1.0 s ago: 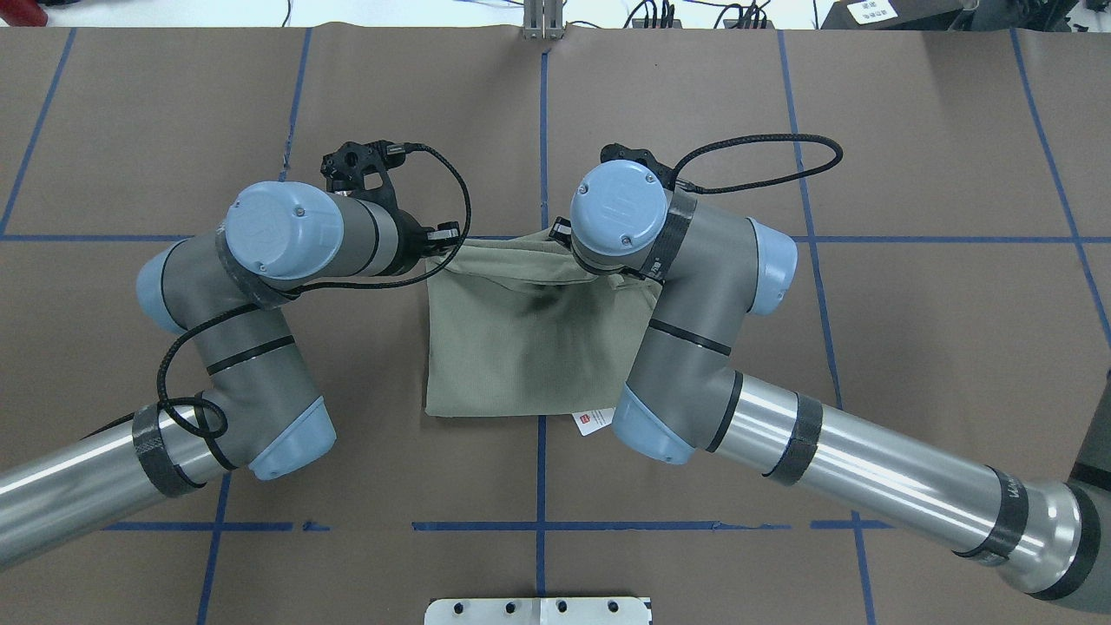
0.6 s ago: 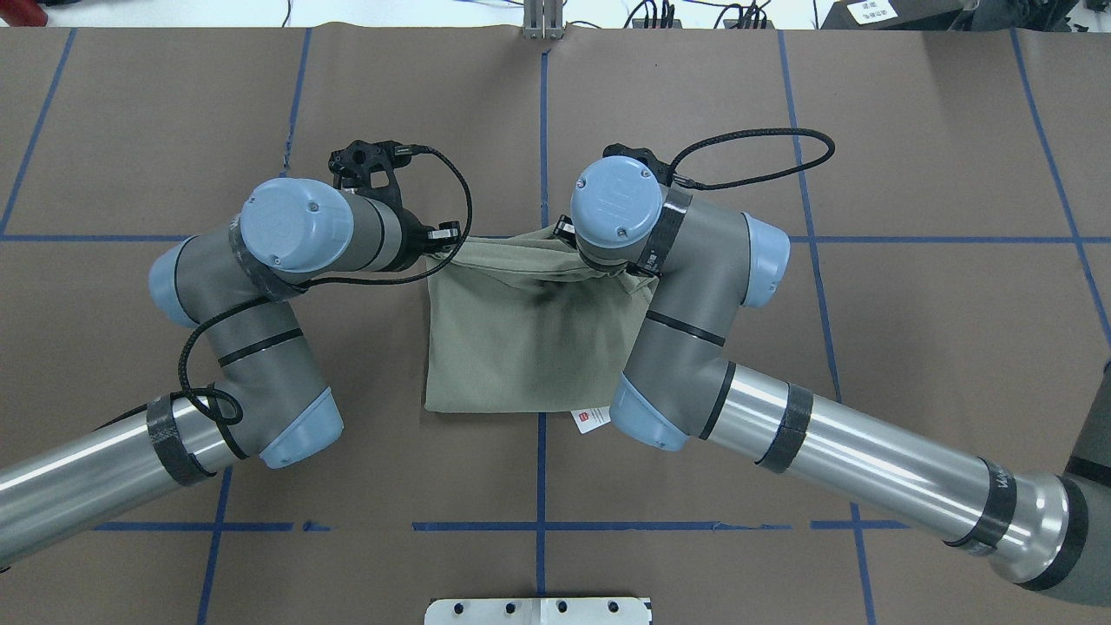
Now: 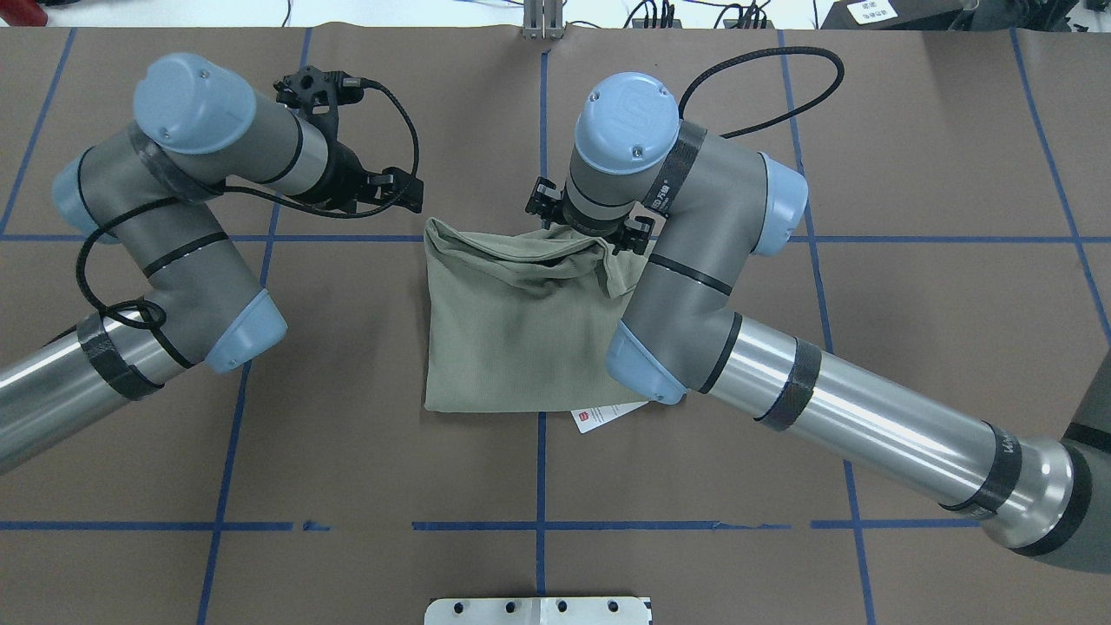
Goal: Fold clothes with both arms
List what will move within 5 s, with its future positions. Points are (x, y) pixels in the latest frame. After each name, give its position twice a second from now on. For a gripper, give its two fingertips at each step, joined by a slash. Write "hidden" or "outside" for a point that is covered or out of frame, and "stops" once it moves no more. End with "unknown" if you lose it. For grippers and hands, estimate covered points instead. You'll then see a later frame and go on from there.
robot's left gripper: (358, 207)/(418, 207) (344, 201)/(403, 202) (344, 201)/(403, 201) (348, 203)/(407, 201) (385, 249)/(444, 246) (405, 285)/(466, 284) (395, 268)/(455, 268) (362, 218)/(422, 220) (283, 145)/(349, 156) (24, 48)/(100, 88) outside
robot's right gripper: (549, 230)/(611, 252) (520, 316)/(584, 324) (566, 268)/(626, 272) (651, 167)/(712, 165) (678, 121)/(740, 117) (674, 120)/(737, 116) (674, 120)/(737, 116) (674, 123)/(736, 120) (736, 116)/(799, 104) (962, 98)/(1024, 71) outside

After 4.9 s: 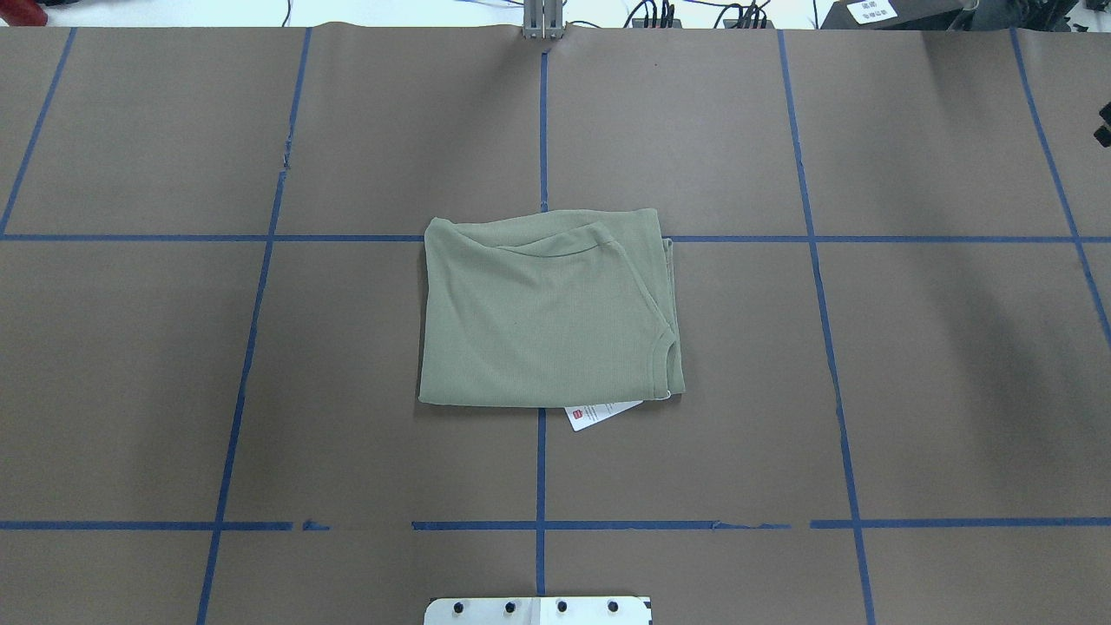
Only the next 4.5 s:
robot's right gripper: (1103, 146)/outside outside outside outside outside outside stops

